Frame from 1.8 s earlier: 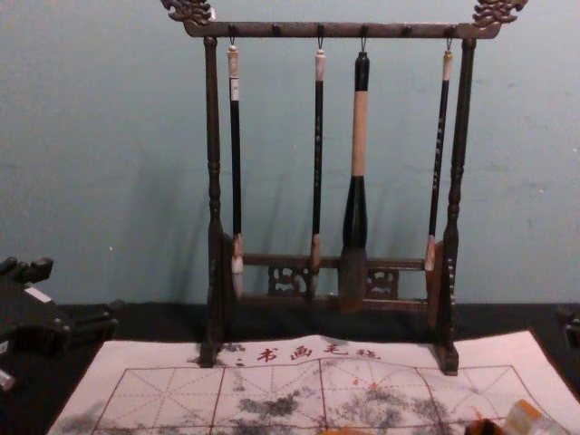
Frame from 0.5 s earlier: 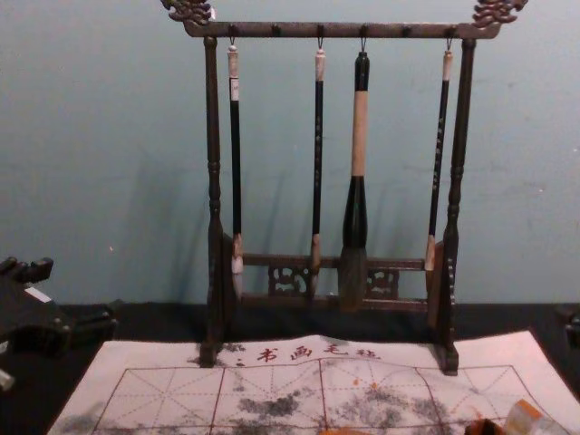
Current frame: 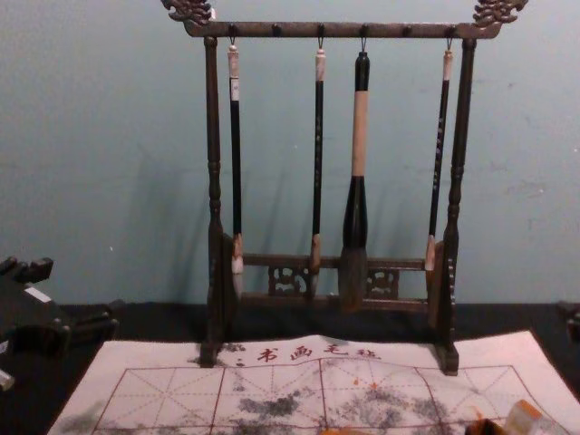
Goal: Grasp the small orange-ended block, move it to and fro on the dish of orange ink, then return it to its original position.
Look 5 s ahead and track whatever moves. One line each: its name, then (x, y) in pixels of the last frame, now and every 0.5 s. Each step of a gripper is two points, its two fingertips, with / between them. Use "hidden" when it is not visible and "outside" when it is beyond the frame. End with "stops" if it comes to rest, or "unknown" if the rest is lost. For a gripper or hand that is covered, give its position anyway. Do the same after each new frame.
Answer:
small orange-ended block: (515, 428) (515, 428) (515, 428) (515, 428) (515, 428) (515, 428) (517, 428) (518, 428) (517, 427) (513, 416) (496, 370)
robot's right gripper: (566, 307)/outside (547, 304)/outside (511, 387)/(566, 347) (500, 431)/(551, 387) outside/(543, 393) outside/(543, 393) (502, 425)/(532, 400) (519, 416)/(526, 411) (520, 416)/(526, 411) (512, 400)/(518, 395) (509, 336)/(515, 332)

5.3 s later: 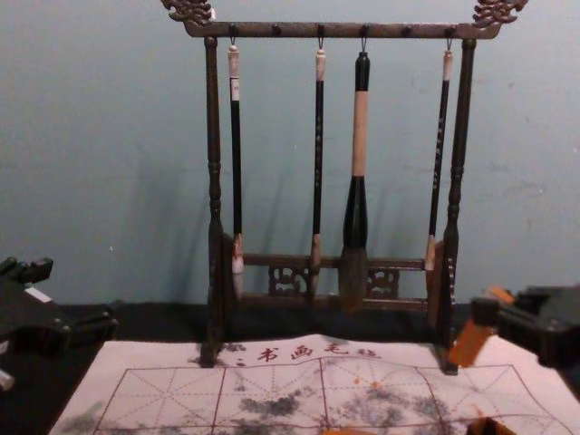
small orange-ended block: (479, 327) (425, 360) (380, 386) (380, 386) (378, 393) (354, 414) (335, 426) (352, 423) (370, 423) (368, 433) (349, 432)
robot's right gripper: (480, 303)/(486, 299) (412, 327)/(417, 323) (379, 365)/(384, 359) (380, 363)/(385, 357) (381, 369)/(387, 363) (344, 398)/(348, 391) (325, 415)/(329, 408) (343, 403)/(348, 396) (370, 409)/(374, 402) (356, 428)/(360, 420) (327, 430)/(332, 422)

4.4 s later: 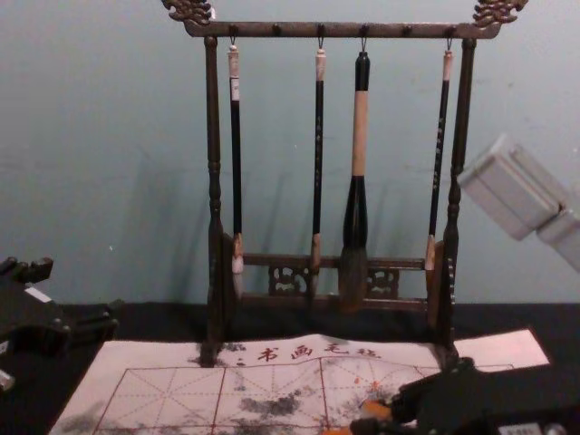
small orange-ended block: (372, 433) (353, 432) (334, 430) (357, 425) (380, 427) (362, 432) (347, 427) (354, 424) (370, 429) (371, 428) (361, 425)
robot's right gripper: (362, 425)/(366, 417) (331, 431)/(335, 423) (327, 419)/(331, 412) (348, 408)/(353, 401) (371, 412)/(375, 404) (354, 424)/(358, 416) (334, 408)/(338, 401) (348, 400)/(352, 393) (372, 411)/(376, 403) (352, 420)/(355, 412) (337, 413)/(340, 405)

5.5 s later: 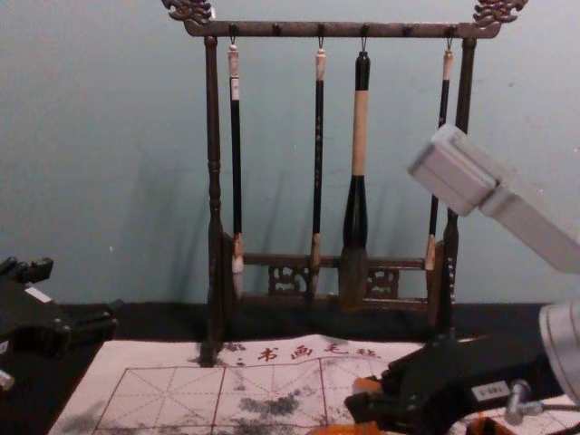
small orange-ended block: (365, 420) (376, 425) (392, 398) (479, 368) (511, 387) (504, 412) (499, 425) (495, 430) (508, 430) stops
robot's right gripper: (356, 402)/(360, 395) (365, 408)/(369, 401) (386, 371)/(390, 365) (469, 346)/(474, 340) (501, 361)/(506, 355) (495, 391)/(500, 385) (485, 416)/(490, 410) (485, 418)/(489, 411) (478, 424)/(491, 405) outside/(498, 392) (453, 418)/(498, 359)

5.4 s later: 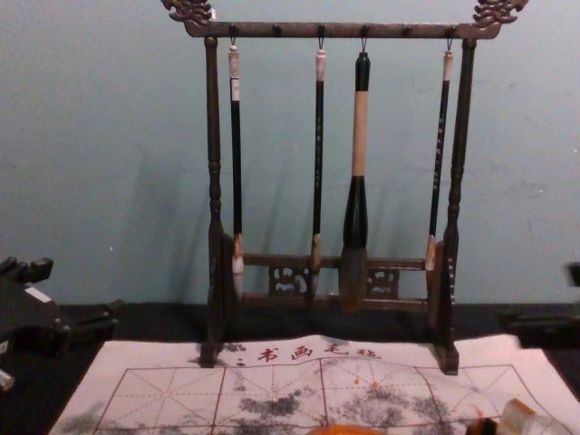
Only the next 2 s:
robot's right gripper: (508, 317)/(573, 273) (577, 399)/outside stops

